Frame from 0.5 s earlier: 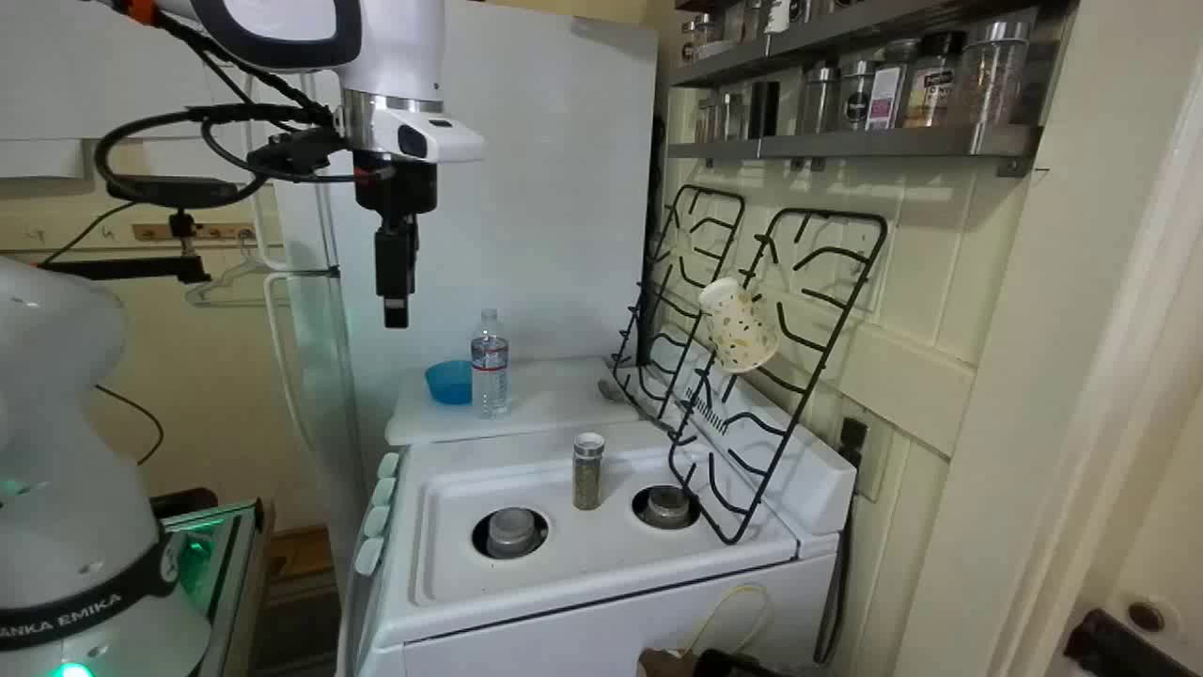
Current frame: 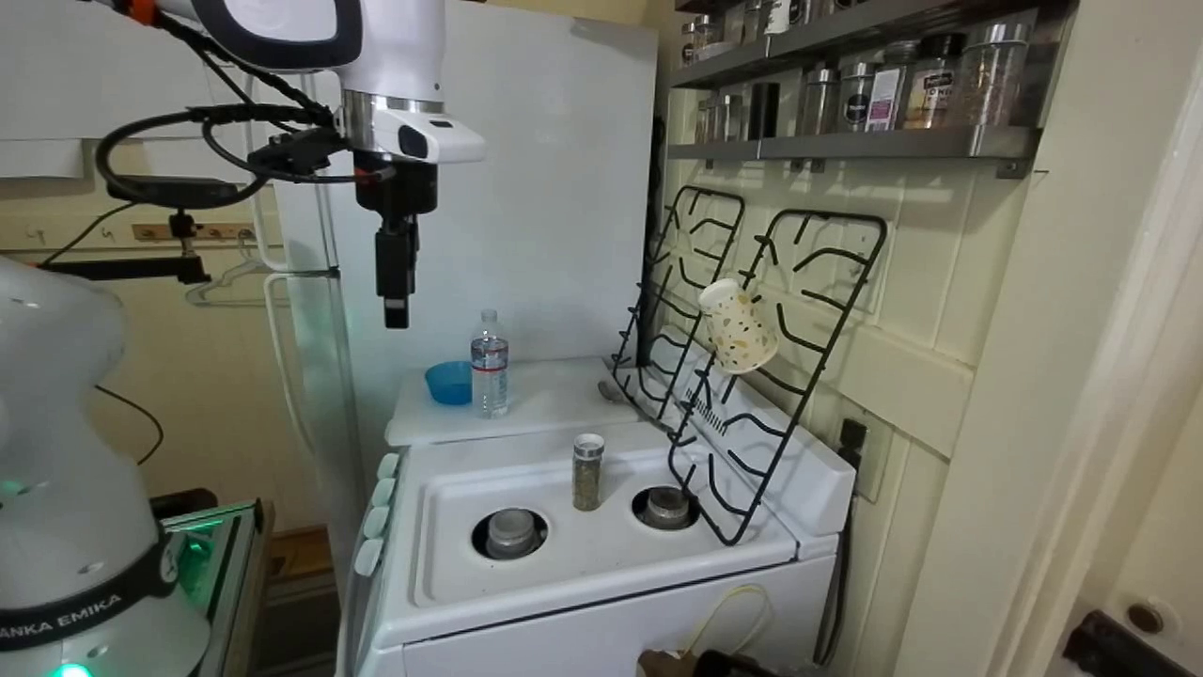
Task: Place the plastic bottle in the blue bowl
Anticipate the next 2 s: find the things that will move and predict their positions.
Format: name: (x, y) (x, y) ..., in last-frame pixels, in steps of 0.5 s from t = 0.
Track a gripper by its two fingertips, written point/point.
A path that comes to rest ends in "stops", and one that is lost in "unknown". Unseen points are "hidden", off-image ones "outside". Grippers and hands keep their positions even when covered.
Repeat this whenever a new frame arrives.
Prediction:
gripper: (399, 329)/(405, 298) (399, 329)/(405, 298) (399, 329)/(405, 298) (427, 320)/(429, 291) (498, 301)/(480, 280)

